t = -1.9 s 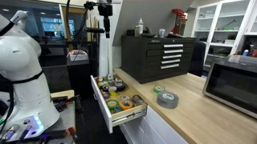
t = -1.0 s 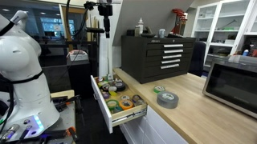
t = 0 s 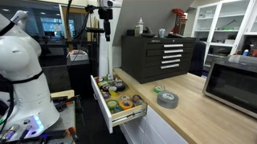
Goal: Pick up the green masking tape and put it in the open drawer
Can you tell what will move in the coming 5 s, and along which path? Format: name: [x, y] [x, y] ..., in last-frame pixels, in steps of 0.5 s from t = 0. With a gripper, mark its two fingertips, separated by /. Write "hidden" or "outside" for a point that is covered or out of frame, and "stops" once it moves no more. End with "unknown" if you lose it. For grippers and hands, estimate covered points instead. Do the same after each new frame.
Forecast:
gripper: [109, 41]/[108, 38] [116, 47]/[112, 45] [125, 56]/[120, 53] [127, 57]/[121, 54] [127, 57]/[121, 54] [133, 60]/[126, 57] [141, 67]/[132, 64] [150, 73]/[140, 70] [154, 74]/[144, 71] [153, 75]/[142, 73] [157, 80]/[146, 80]

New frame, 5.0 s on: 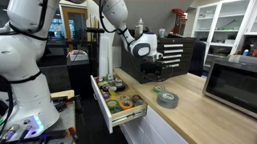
green masking tape roll: [159, 90] [159, 90] [159, 90] [159, 90] [159, 90] [159, 90] [159, 90] [160, 90] [159, 83] [149, 78] [139, 79]
gripper: [157, 80]/[146, 80] [159, 82]/[148, 84] [160, 83]/[151, 86] [159, 87]/[150, 90] [158, 88]/[149, 91] [157, 92]/[149, 93] [156, 92]/[153, 93] [155, 92]/[154, 92] [155, 85]/[154, 85] [145, 79]/[144, 79] [134, 79]/[133, 79]

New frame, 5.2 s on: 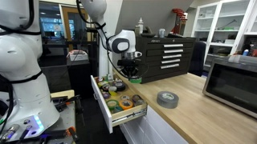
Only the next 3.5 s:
green masking tape roll: [135, 80] [130, 83] [129, 90] [128, 96] [127, 100] stops
gripper: [131, 80]/[130, 80] [126, 83]/[125, 83] [125, 87]/[124, 87] [124, 95]/[123, 95] [124, 99]/[123, 99] [128, 97]/[123, 96] [133, 90]/[124, 87] [136, 80]/[126, 78]

